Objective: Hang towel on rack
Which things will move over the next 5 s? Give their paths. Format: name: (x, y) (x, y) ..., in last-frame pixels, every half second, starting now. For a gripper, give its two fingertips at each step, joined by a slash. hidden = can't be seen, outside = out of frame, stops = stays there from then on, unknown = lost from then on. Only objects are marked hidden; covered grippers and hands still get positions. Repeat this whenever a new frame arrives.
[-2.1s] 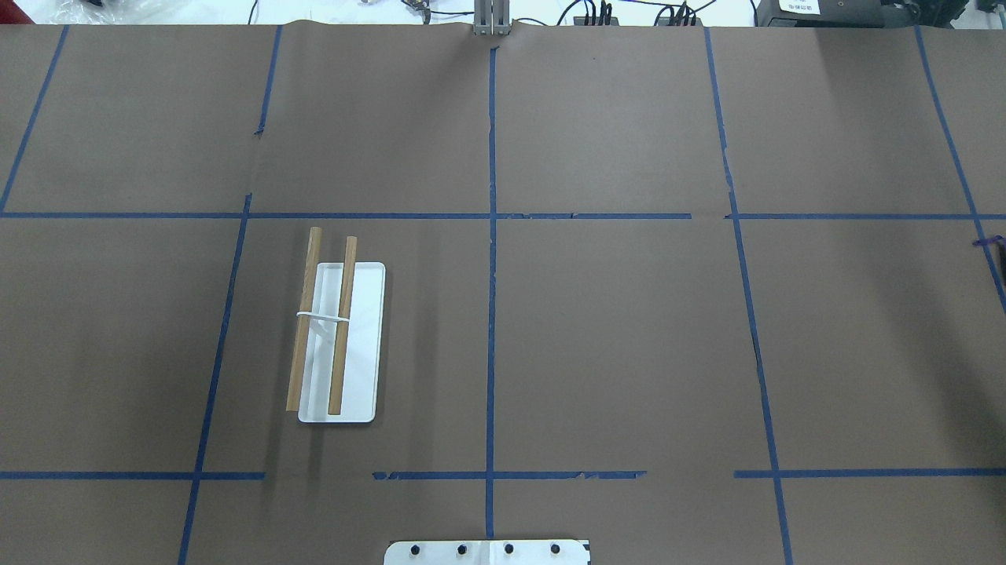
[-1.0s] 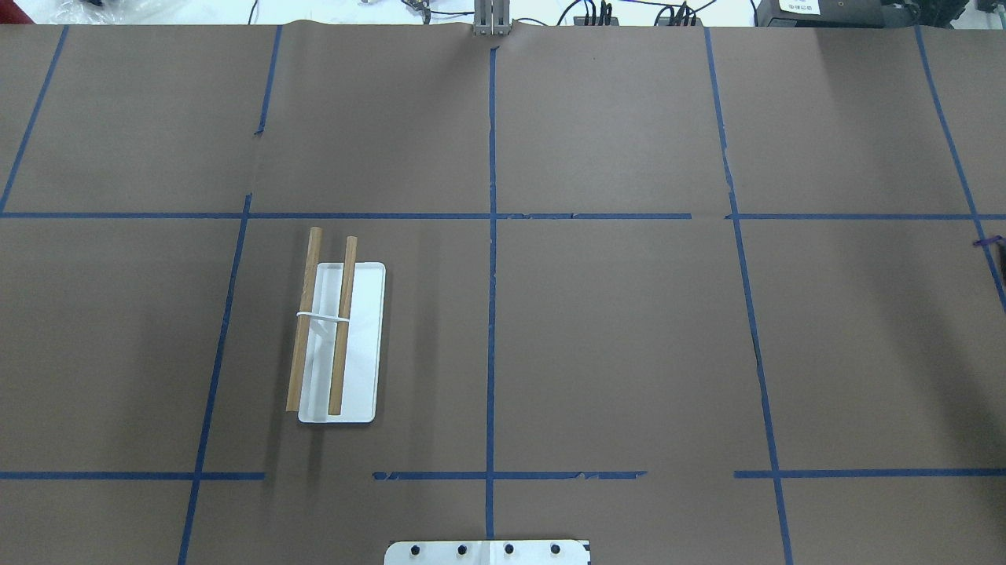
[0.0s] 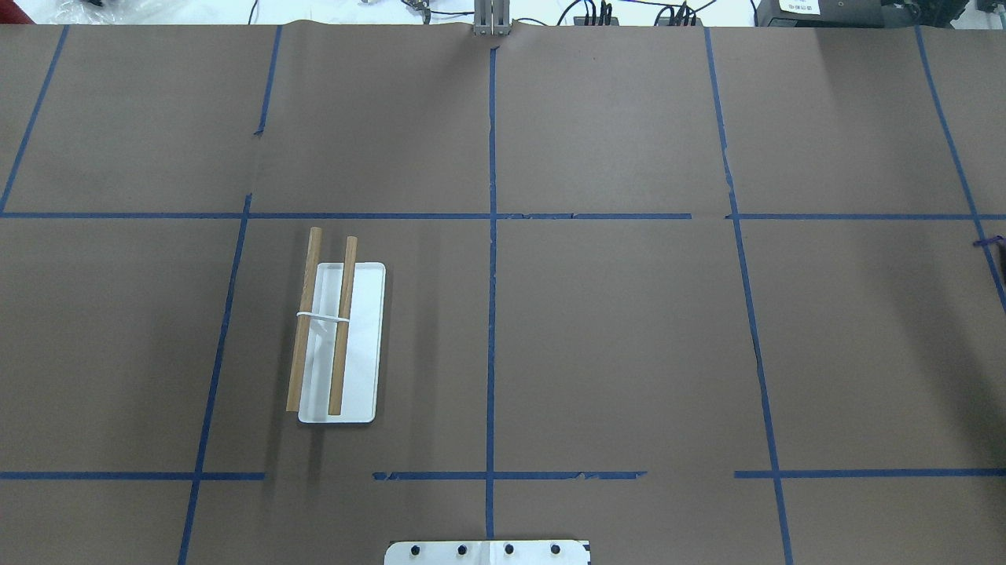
purple towel: (998, 250) (998, 250) (998, 250) (998, 250) (998, 249) (981, 248) (947, 248) (886, 261) (723, 291) (567, 285) (509, 273)
robot's left gripper: outside outside outside outside outside outside outside outside (126, 167)/(180, 149) (330, 212)/(385, 170) (434, 234)/(480, 169)
robot's right gripper: outside outside outside outside outside outside outside (971, 216)/(973, 215) (753, 213)/(754, 213) (612, 231)/(614, 232) (542, 207)/(543, 208)

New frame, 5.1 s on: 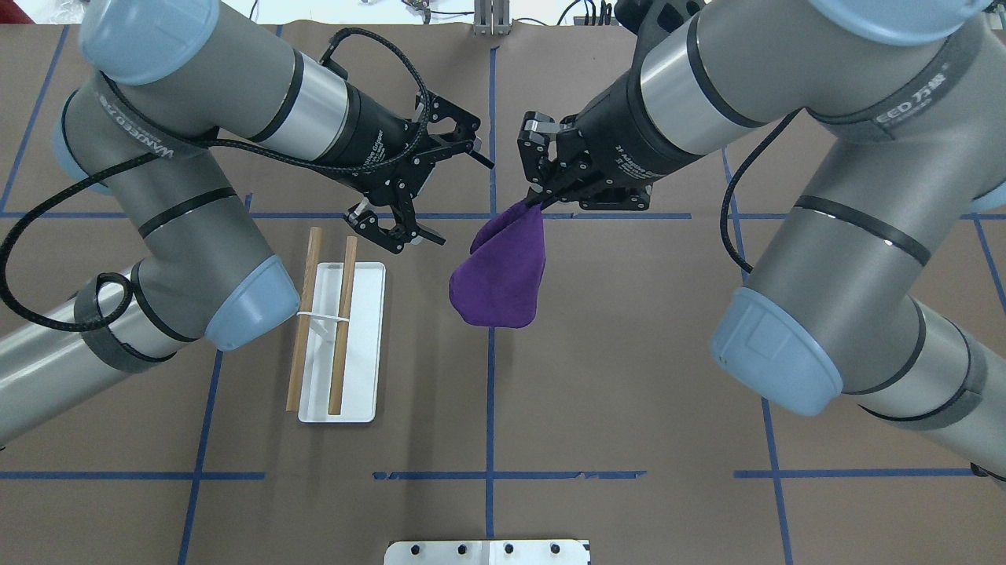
purple towel: (501, 272) (516, 266) (497, 258) (502, 258) (498, 255) (494, 251) (445, 283) (392, 307) (354, 309) (317, 312) (320, 312)
robot's left gripper: (439, 235)/(483, 168) (466, 233)/(500, 157) (476, 233)/(505, 160) (490, 230)/(508, 186) (501, 211)/(502, 207) (494, 214)/(496, 210) (430, 255)/(433, 252) (342, 314)/(345, 313) (264, 301)/(266, 301) (248, 300)/(255, 297) (225, 294)/(267, 277)
robot's right gripper: (536, 203)/(538, 203) (512, 182)/(514, 183) (504, 177)/(506, 178) (502, 176)/(503, 177) (496, 173)/(508, 180) (491, 154)/(551, 191) (574, 140)/(644, 180) (607, 140)/(675, 175) (611, 143)/(678, 176) (616, 146)/(683, 179) (624, 143)/(691, 177)

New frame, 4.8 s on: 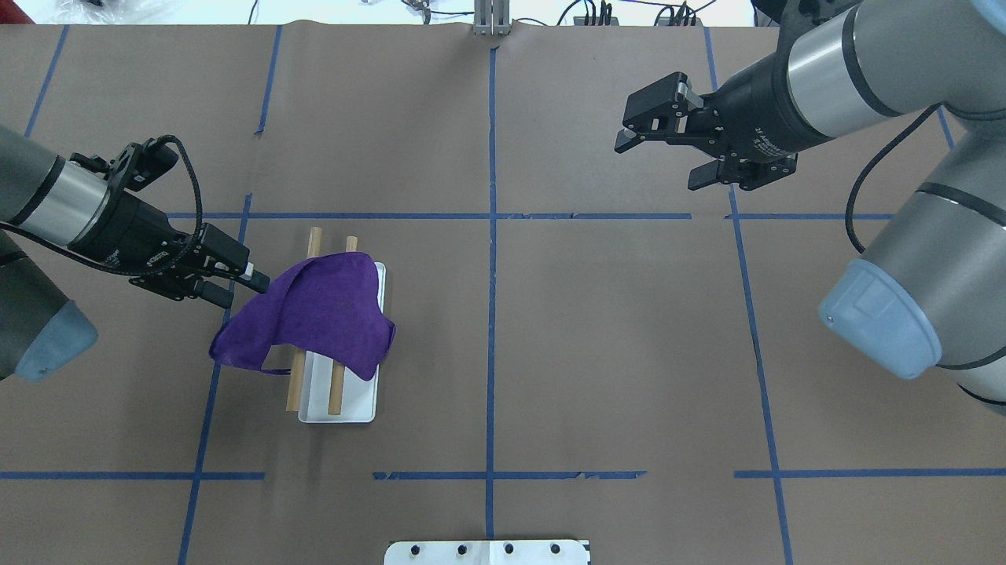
purple towel: (311, 312) (332, 312) stops
robot's left gripper: (237, 299)/(265, 288) (220, 276)/(263, 258) (151, 195)/(193, 191) outside/(42, 172) outside outside outside outside outside outside outside
robot's right gripper: (621, 146)/(688, 179) (643, 132)/(709, 168) (792, 110)/(856, 133) (980, 133)/outside outside outside outside outside outside outside outside

